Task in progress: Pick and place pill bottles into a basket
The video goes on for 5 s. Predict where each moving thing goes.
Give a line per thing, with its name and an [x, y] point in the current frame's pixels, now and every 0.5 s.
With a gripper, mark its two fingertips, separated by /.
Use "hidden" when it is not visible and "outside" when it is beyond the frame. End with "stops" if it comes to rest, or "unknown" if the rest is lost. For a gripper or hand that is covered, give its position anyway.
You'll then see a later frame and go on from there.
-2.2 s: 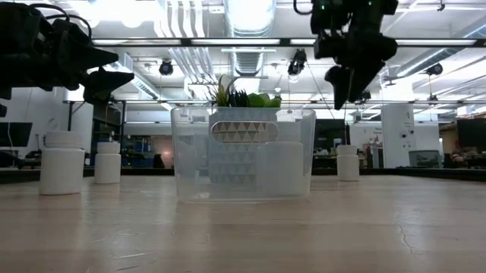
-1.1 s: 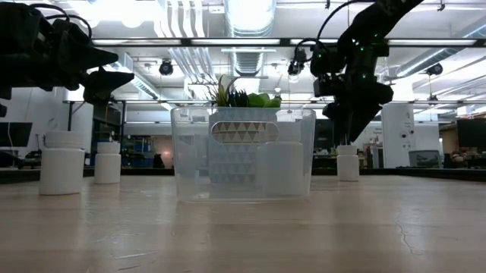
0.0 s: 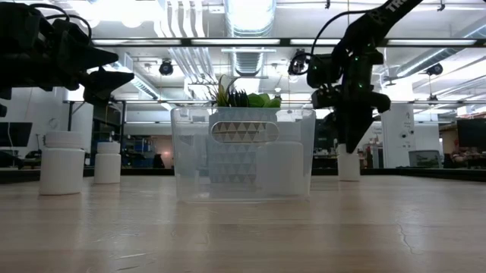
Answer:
white pill bottle: [349, 162] [339, 127] [317, 89] [313, 74] [283, 67] [262, 81] [261, 109] [262, 136] [265, 151] [266, 156] [267, 160]
robot's right gripper: [347, 153]/[342, 154] [338, 117]/[332, 122] [315, 72]/[308, 78] [315, 61]/[309, 68] [287, 55]/[282, 62] [267, 63]/[261, 69] [267, 98]/[260, 102] [264, 121]/[258, 123] [266, 139]/[259, 139] [267, 139]/[257, 139] [266, 134]/[255, 134]

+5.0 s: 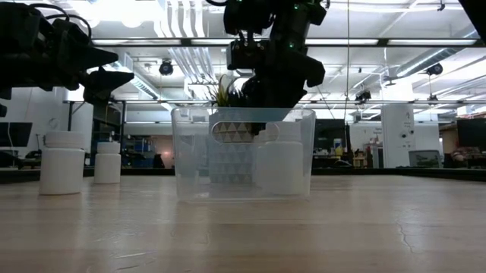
robot's right gripper: [266, 134]/[255, 134] [252, 87]/[251, 94] [225, 40]/[228, 52] outside outside outside outside outside outside outside [383, 40]/[373, 54]

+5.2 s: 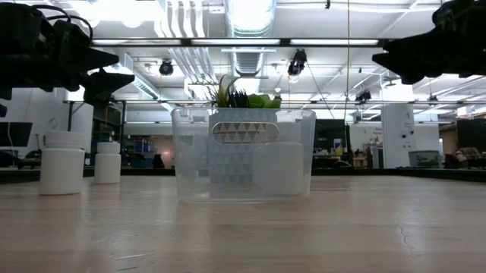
robot's left gripper: [131, 80]/[117, 65] [131, 80]/[117, 65] [131, 80]/[117, 65] [131, 78]/[117, 62] [123, 13]/outside outside outside outside outside outside outside
robot's right gripper: [383, 47]/[372, 58] [384, 71]/[372, 80] stops

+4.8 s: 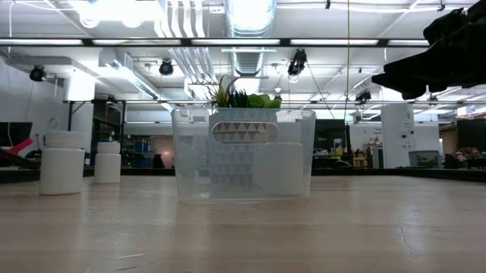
robot's left gripper: outside outside outside outside outside outside outside outside outside outside [52, 52]/[66, 38]

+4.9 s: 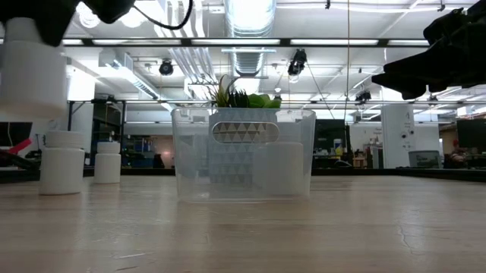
white pill bottle: [33, 70] [134, 53] [171, 72] [193, 101] [212, 128] [209, 138] [205, 149] [201, 159] stops
robot's left gripper: [28, 47]/[46, 33] [127, 41]/[137, 28] [194, 45]/[202, 31] [216, 76]/[226, 65] [206, 109]/[216, 101] [202, 120]/[213, 115] [199, 120]/[211, 113] [197, 120]/[214, 111] [209, 90]/[229, 75] [149, 47]/[165, 37] [94, 65]/[107, 61]

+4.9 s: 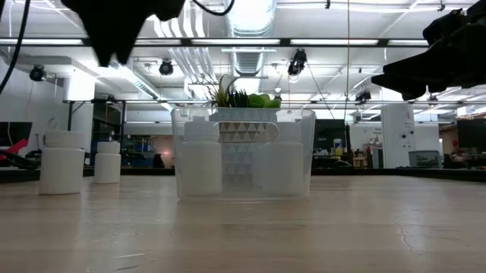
white pill bottle: [62, 163] [62, 163] [62, 163] [62, 163] [62, 163] [62, 163] [62, 163] [68, 156] [96, 122] [142, 89] [193, 86]
robot's left gripper: [104, 62]/[118, 57] [62, 74]/[73, 70] [51, 88]/[58, 74] [54, 112]/[58, 100] [57, 130]/[62, 122] [60, 140]/[66, 134] [58, 142]/[64, 134] [57, 137]/[60, 133] [88, 100]/[91, 90] [132, 72]/[136, 60] [183, 70]/[186, 60]

